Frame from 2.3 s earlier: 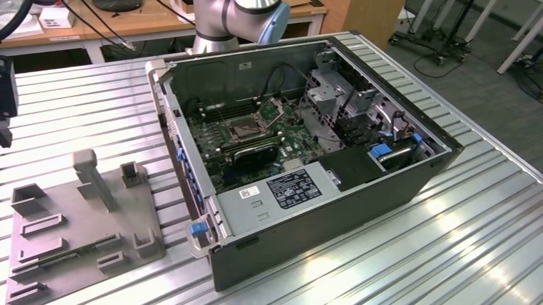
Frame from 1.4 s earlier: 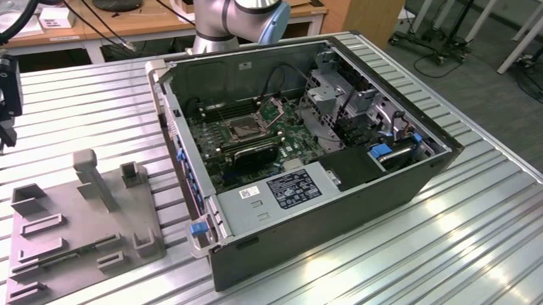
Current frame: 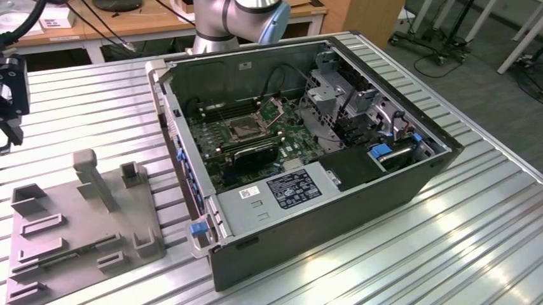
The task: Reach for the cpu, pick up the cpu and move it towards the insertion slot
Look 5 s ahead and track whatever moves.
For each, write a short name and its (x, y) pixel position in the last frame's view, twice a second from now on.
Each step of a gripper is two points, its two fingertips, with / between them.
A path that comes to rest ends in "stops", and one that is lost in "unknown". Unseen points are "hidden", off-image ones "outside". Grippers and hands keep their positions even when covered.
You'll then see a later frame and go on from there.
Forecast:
silver square CPU: (0, 143) (0, 142) (1, 141) (1, 140) (3, 139) (4, 138) (7, 137) (9, 137) (12, 136) (15, 135) (17, 134)
black two-finger gripper: (0, 154)/(18, 144) (0, 154)/(21, 143) (0, 153)/(24, 143) (0, 152)/(27, 142) (0, 151)/(31, 142) (0, 151)/(34, 141) (0, 150)/(38, 140) (0, 149)/(41, 139) (0, 148)/(44, 139) (0, 148)/(47, 138) (0, 147)/(51, 137)

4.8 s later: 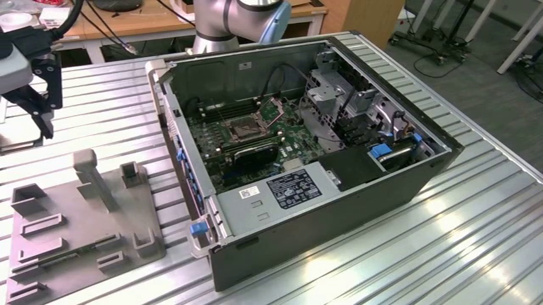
silver square CPU: (16, 135) (19, 134) (23, 133) (27, 133) (31, 132) (36, 131) (41, 130) (45, 130) (49, 129) (53, 128) (57, 127)
black two-finger gripper: (0, 147)/(49, 137) (0, 146)/(53, 137) (1, 145)/(56, 136) (3, 145)/(59, 136) (6, 144)/(63, 135) (11, 143)/(67, 134) (16, 142)/(71, 133) (20, 141)/(75, 132) (24, 141)/(78, 131) (28, 140)/(81, 130) (33, 139)/(86, 130)

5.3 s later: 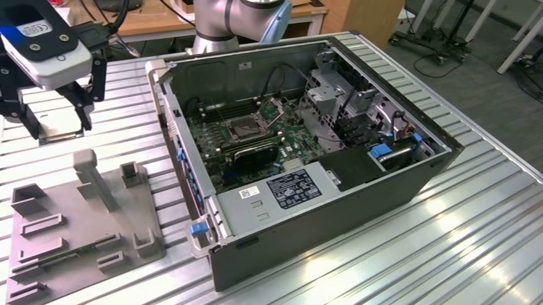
silver square CPU: (59, 126) (64, 125) (68, 125) (72, 124) (76, 123) (81, 122) (85, 121) (89, 121) (93, 120) stops
black two-finger gripper: (36, 138)/(88, 130) (40, 137)/(92, 129) (44, 136)/(96, 128) (48, 136)/(99, 127) (53, 134)/(103, 127) (57, 134)/(107, 126) (61, 133)/(110, 125) (66, 132)/(114, 124) (70, 131)/(117, 124) stops

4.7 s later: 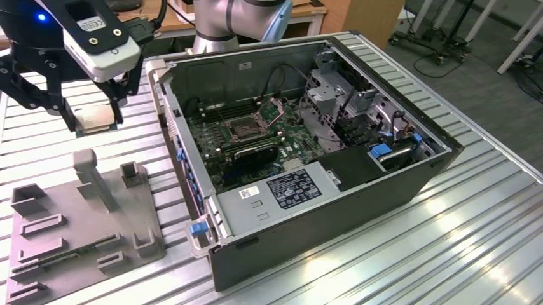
silver square CPU: (95, 119) (96, 119) (98, 119) (101, 118) (104, 117) (109, 117) (113, 116) (117, 115) (120, 115) (122, 114) (125, 114)
black two-finger gripper: (72, 130)/(120, 123) (73, 130)/(121, 123) (76, 130)/(123, 122) (79, 129)/(125, 121) (82, 128)/(128, 121) (87, 128)/(132, 120) (91, 127)/(136, 119) (96, 126)/(140, 119) (99, 126)/(143, 118) (101, 125)/(145, 118) (104, 125)/(147, 117)

